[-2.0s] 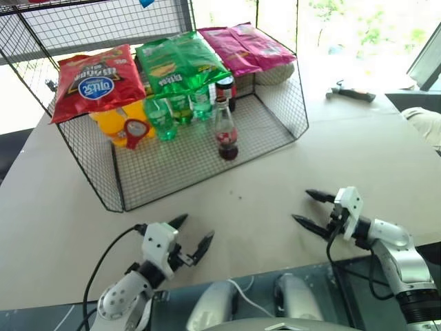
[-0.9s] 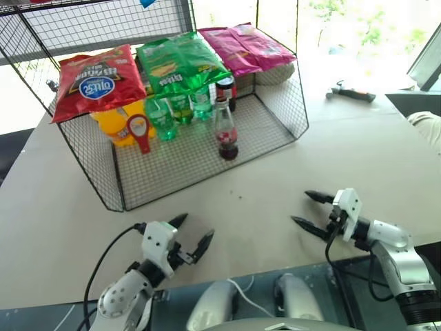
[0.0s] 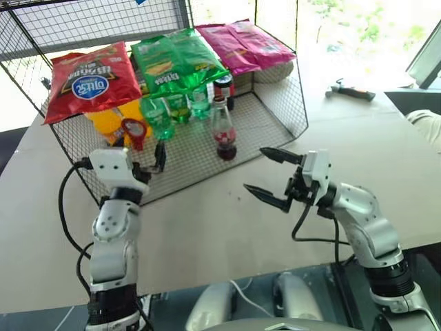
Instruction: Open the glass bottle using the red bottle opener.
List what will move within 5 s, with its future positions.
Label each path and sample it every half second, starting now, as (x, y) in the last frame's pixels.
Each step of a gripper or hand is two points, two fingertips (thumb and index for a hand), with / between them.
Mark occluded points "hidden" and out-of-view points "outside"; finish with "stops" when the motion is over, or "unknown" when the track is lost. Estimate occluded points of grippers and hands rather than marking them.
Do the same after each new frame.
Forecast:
red bottle opener: (135, 132) (134, 132) (139, 132) (143, 135) (137, 128) (161, 138) (210, 154) (234, 165) (249, 160) (267, 146) (295, 118)
left gripper: (122, 137)/(161, 140) (116, 126)/(155, 128) (134, 124)/(143, 121) (140, 129)/(145, 126) (134, 121)/(137, 117) (159, 131)/(163, 128) (208, 147)/(212, 144) (234, 157)/(238, 156) (236, 160)/(245, 162) (231, 161)/(247, 167) (210, 140)/(239, 157)
right gripper: (260, 149)/(243, 185) (259, 152)/(243, 186) (259, 150)/(243, 184) (258, 150)/(241, 183) (258, 151)/(241, 184) (262, 150)/(243, 179) (245, 176)/(231, 196) (234, 189)/(226, 203) (243, 184)/(239, 188) (259, 169)/(256, 172) (284, 138)/(281, 140)

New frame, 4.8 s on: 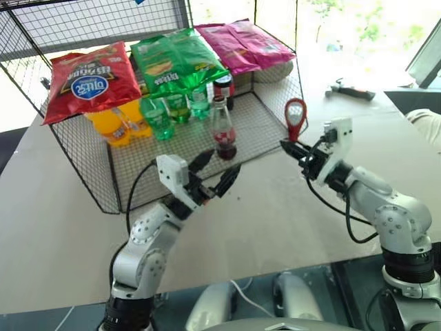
red bottle opener: (295, 119) (296, 117) (293, 119) (292, 120) (292, 121) (294, 121) (303, 117) (307, 115) (292, 123) (283, 131) (277, 138)
glass cola bottle: (224, 130) (224, 130) (223, 130) (221, 127) (236, 136) (253, 153) (260, 161) stops
red bottle cap: (219, 99) (219, 99) (218, 99) (216, 96) (231, 105) (252, 123) (264, 134) stops
left gripper: (214, 149)/(241, 164) (205, 126)/(236, 146) (207, 119)/(236, 132) (208, 117)/(235, 125) (226, 126)/(252, 136) (245, 142)/(271, 156) (255, 144)/(284, 164) (262, 131)/(289, 155) (262, 133)/(284, 145) (260, 135)/(280, 144) (258, 135)/(277, 146)
right gripper: (283, 140)/(280, 142) (285, 134)/(282, 137) (284, 137)/(280, 139) (283, 137)/(280, 140) (284, 137)/(281, 139) (285, 137)/(282, 139) (293, 133)/(289, 135) (298, 131)/(294, 133) (294, 129)/(289, 133) (289, 130)/(286, 135) (285, 132)/(283, 139)

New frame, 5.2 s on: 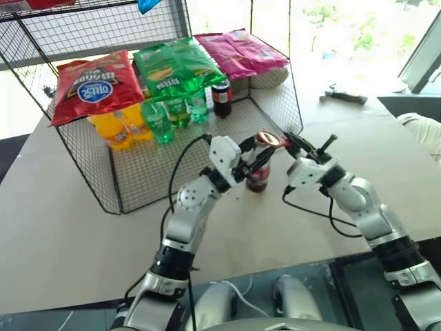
red bottle opener: (275, 141) (274, 139) (272, 138) (269, 137) (267, 134) (292, 114) (294, 119) (294, 120) (294, 121) (294, 122) (287, 127)
left gripper: (258, 136)/(276, 147) (256, 136)/(275, 146) (256, 136)/(275, 146) (255, 137)/(277, 146) (257, 137)/(280, 143) (255, 144)/(277, 161) (256, 140)/(278, 159) (257, 134)/(282, 154) (259, 131)/(284, 153) (264, 129)/(287, 151) (261, 132)/(284, 148)
right gripper: (284, 132)/(283, 140) (284, 129)/(282, 137) (283, 127)/(281, 134) (281, 121)/(280, 128) (278, 121)/(278, 129) (301, 110)/(298, 117) (302, 114)/(298, 122) (302, 116)/(298, 123) (302, 116)/(298, 124) (302, 118)/(298, 125) (295, 122)/(292, 130)

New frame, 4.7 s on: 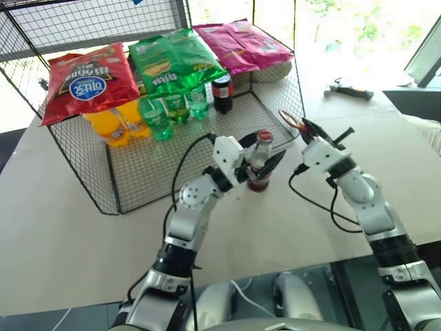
red bottle opener: (294, 122) (283, 131) (276, 138) (276, 141) (272, 140) (267, 139) (260, 140) (259, 139) (263, 136) stops
glass cola bottle: (260, 161) (260, 162) (260, 163) (260, 164) (257, 163) (253, 162) stops
red bottle cap: (265, 135) (265, 136) (266, 138) (265, 140) (261, 138) (256, 137) (248, 139) (246, 138) (250, 134) stops
left gripper: (262, 130)/(286, 150) (261, 133)/(283, 146) (261, 135)/(281, 146) (260, 137)/(279, 150) (256, 136)/(275, 148) (251, 135)/(271, 146) (245, 138)/(270, 150) (244, 138)/(273, 152) (247, 133)/(276, 149) stops
right gripper: (302, 118)/(298, 126) (291, 125)/(288, 132) (286, 130)/(283, 138) (287, 132)/(285, 140) (282, 131)/(280, 139) (278, 130)/(276, 138) (270, 130)/(269, 138) (269, 129)/(268, 137) (273, 126)/(272, 134) stops
human hand: outside outside outside outside outside outside (422, 139)/(415, 141) (417, 128)/(411, 132) (416, 124)/(411, 129) (417, 123)/(412, 129) (414, 119)/(407, 125)

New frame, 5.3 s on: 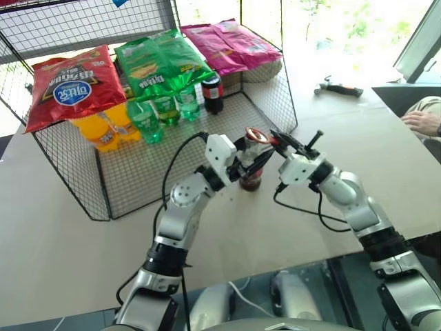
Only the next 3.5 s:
red bottle opener: (263, 138) (259, 141) (262, 134) (260, 130) (265, 113) (272, 110) (298, 154) (296, 172)
red bottle cap: (252, 135) (249, 139) (253, 135) hidden hidden (249, 237) stops
left gripper: (248, 137)/(274, 148) (246, 138)/(274, 150) (247, 136)/(276, 147) (246, 137)/(275, 148) (246, 136)/(274, 151) (247, 134)/(276, 155) (240, 160)/(259, 186) (214, 179)/(238, 199)
right gripper: (271, 130)/(269, 137) (269, 130)/(268, 137) (273, 119)/(271, 126) (272, 110)/(271, 117) (278, 93)/(276, 101) (285, 95)/(282, 103) (302, 162)/(297, 165) (309, 184)/(292, 196)
human hand: (409, 112)/(401, 118) (391, 105)/(385, 108) (398, 107)/(393, 112) (389, 103)/(386, 108) (392, 106)/(389, 110) outside outside outside

